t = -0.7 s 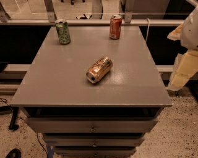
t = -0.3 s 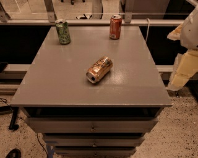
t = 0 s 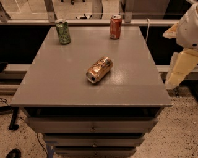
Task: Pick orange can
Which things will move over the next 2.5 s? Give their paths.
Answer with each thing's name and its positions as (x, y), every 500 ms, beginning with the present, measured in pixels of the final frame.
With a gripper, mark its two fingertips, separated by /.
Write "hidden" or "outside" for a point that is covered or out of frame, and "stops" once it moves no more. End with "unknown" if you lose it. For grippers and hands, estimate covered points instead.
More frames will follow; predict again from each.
orange can: (99, 70) (99, 70) (99, 70) (99, 70) (99, 70) (94, 66)
robot gripper: (163, 36)/(167, 88) (134, 32)/(145, 78) (110, 34)/(130, 73) (94, 40)/(118, 73) (86, 50)/(110, 77) (88, 55)/(103, 72)

